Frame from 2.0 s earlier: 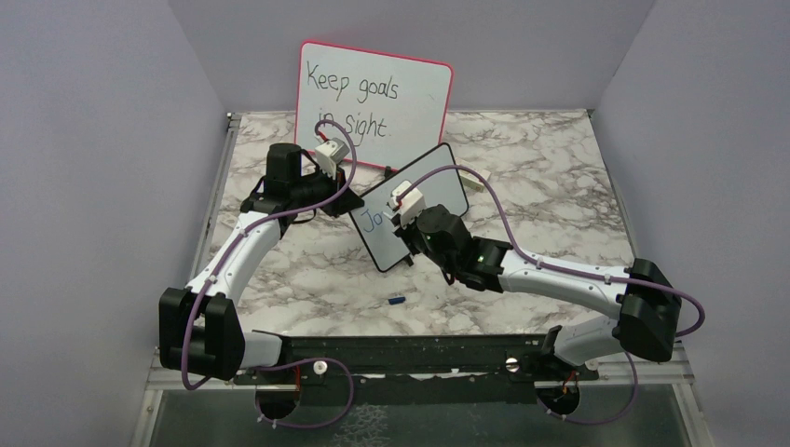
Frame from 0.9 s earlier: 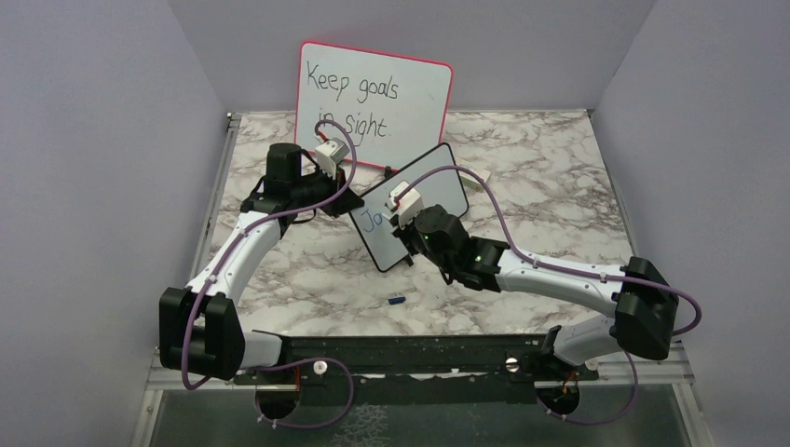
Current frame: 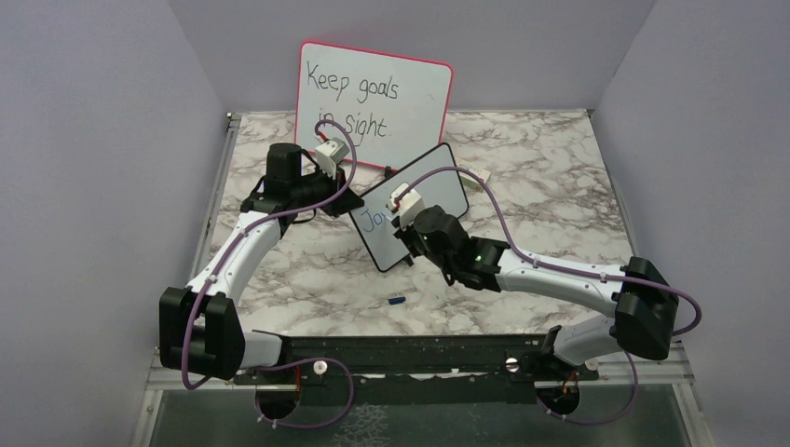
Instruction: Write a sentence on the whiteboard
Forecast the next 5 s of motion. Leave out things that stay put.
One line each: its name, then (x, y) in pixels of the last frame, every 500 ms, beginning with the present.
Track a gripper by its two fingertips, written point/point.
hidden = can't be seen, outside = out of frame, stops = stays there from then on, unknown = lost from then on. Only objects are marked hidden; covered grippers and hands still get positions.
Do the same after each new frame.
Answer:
white marker pen: (396, 222) (399, 221) (401, 219) (404, 217) (404, 217) (403, 219) (402, 222) (402, 226) (405, 230) (419, 215) (419, 209)
robot's right gripper: (400, 226)/(403, 223) (402, 226)/(405, 224) (406, 221)/(409, 219) (405, 219)/(408, 216) (404, 220)/(407, 217) (403, 222)/(406, 220) (404, 228)/(407, 225) (403, 234)/(406, 231) (402, 236)/(405, 233) (416, 215)/(419, 212) (417, 210)/(420, 207)

